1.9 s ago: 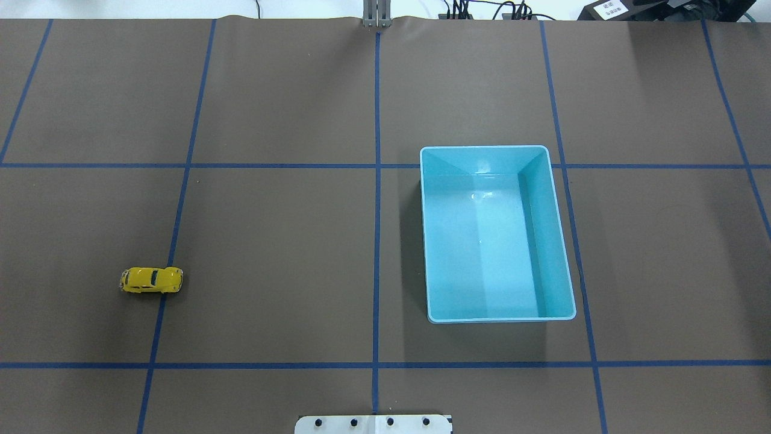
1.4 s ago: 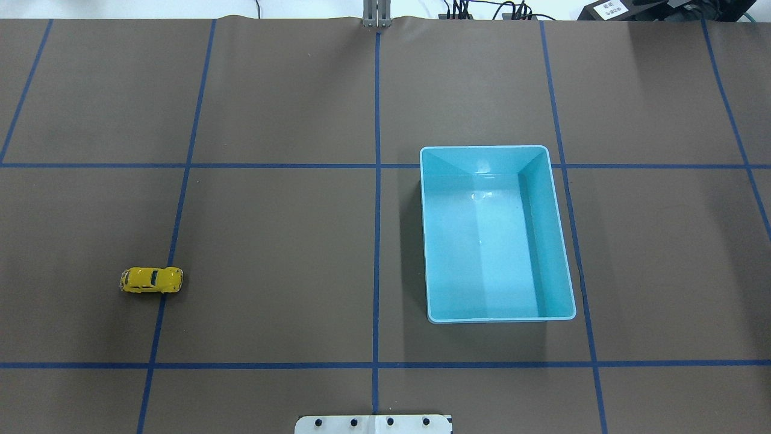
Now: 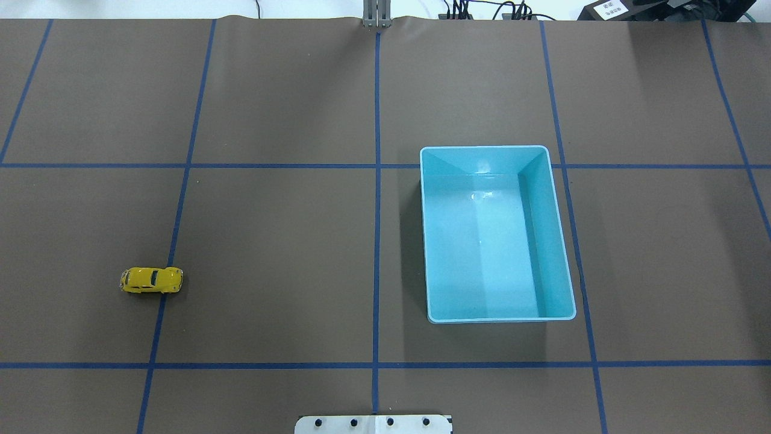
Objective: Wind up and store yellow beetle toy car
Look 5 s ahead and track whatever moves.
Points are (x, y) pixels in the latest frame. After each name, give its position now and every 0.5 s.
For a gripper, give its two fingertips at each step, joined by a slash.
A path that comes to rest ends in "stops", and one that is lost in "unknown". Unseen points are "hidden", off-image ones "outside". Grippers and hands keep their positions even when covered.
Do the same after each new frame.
robot's left gripper: outside (67, 148)/(100, 176) (139, 170)/(152, 213) (174, 190)/(171, 239) (188, 217)/(180, 267) (178, 241)/(172, 291) (166, 251)/(160, 301) (165, 254)/(155, 303) (162, 255)/(152, 302) (163, 256)/(154, 301) (167, 255)/(159, 299)

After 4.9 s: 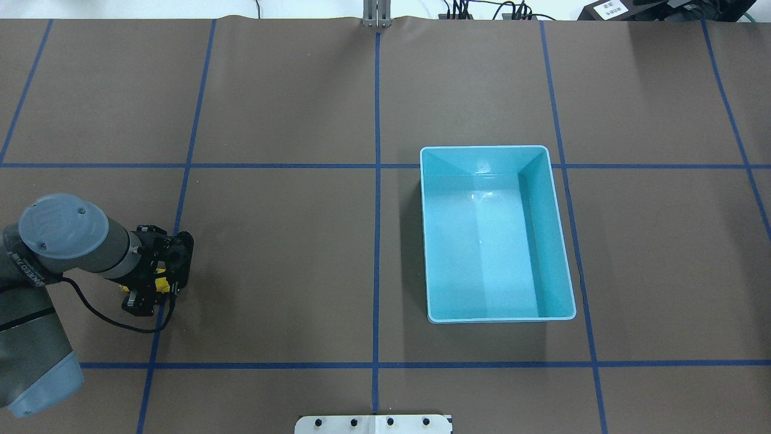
yellow beetle toy car: (152, 280) (152, 280) (152, 280) (152, 280) (146, 277) (142, 266) (147, 259) (153, 260) (151, 261) (146, 263) (128, 265)
robot's left gripper: (167, 255)/(158, 300) (170, 255)/(161, 299) (168, 265)/(161, 302) (167, 272)/(162, 296) (164, 267)/(159, 292) (158, 255)/(154, 280) (166, 250)/(163, 275) (172, 251)/(168, 276) (171, 254)/(167, 278) (166, 256)/(163, 279) (146, 257)/(142, 281)

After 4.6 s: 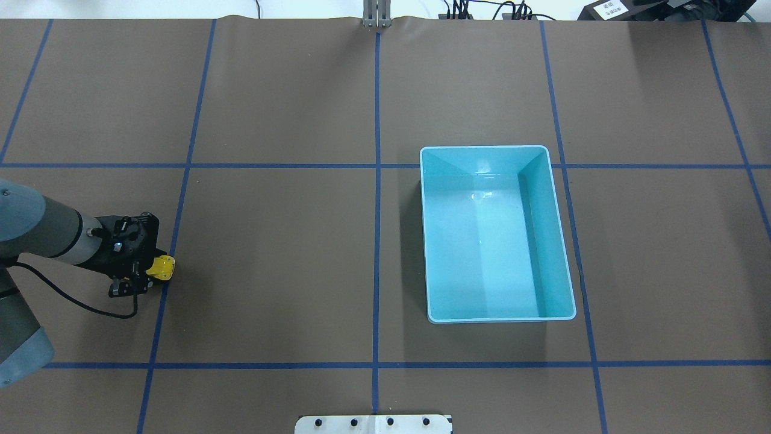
yellow beetle toy car: (145, 264) (121, 265) (99, 266) (80, 265) (85, 270) (205, 272) (352, 272) (389, 272) stops
robot's left gripper: (162, 256)/(159, 280) (139, 258)/(135, 281) (119, 258)/(115, 281) (98, 257)/(94, 281) (84, 256)/(79, 285) (75, 243)/(68, 286) (58, 224)/(56, 266) (21, 195)/(28, 233) outside outside outside
robot's right gripper: outside outside outside outside outside outside outside outside outside (746, 190)/outside (602, 177)/(637, 148)

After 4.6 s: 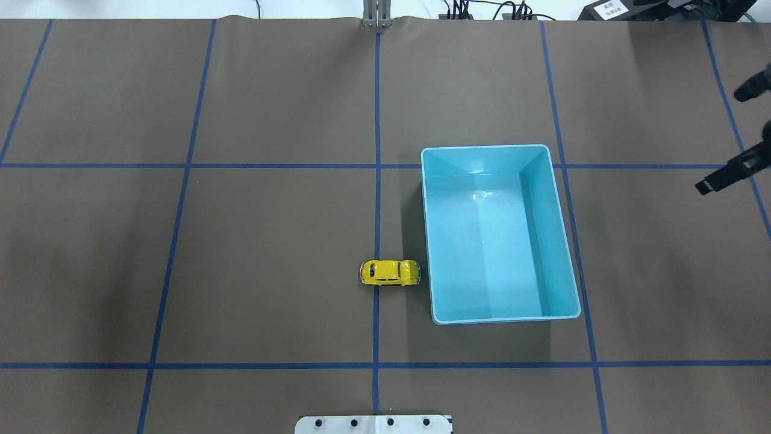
robot's right gripper: (702, 188)/(739, 166) (570, 177)/(604, 145) (479, 222)/(504, 184) (398, 254)/(418, 209) (384, 280)/(394, 232) (400, 292)/(396, 244) (402, 293)/(396, 247) (400, 291)/(393, 247) (395, 290)/(390, 245) (394, 288)/(390, 247) (391, 281)/(388, 253)

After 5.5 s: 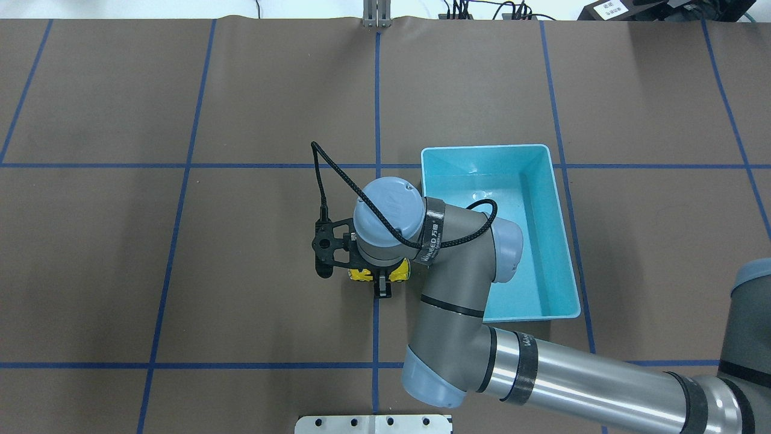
yellow beetle toy car: (379, 269) (421, 241) (462, 221) (500, 217) (490, 237) (482, 255) stops
robot's right gripper: (379, 277)/(378, 255) (391, 265)/(391, 239) (481, 226)/(479, 202) (503, 228)/(498, 206) (489, 255)/(485, 235) (487, 262)/(481, 236) (506, 252)/(496, 207) (610, 217)/(608, 170) (755, 191)/outside outside outside

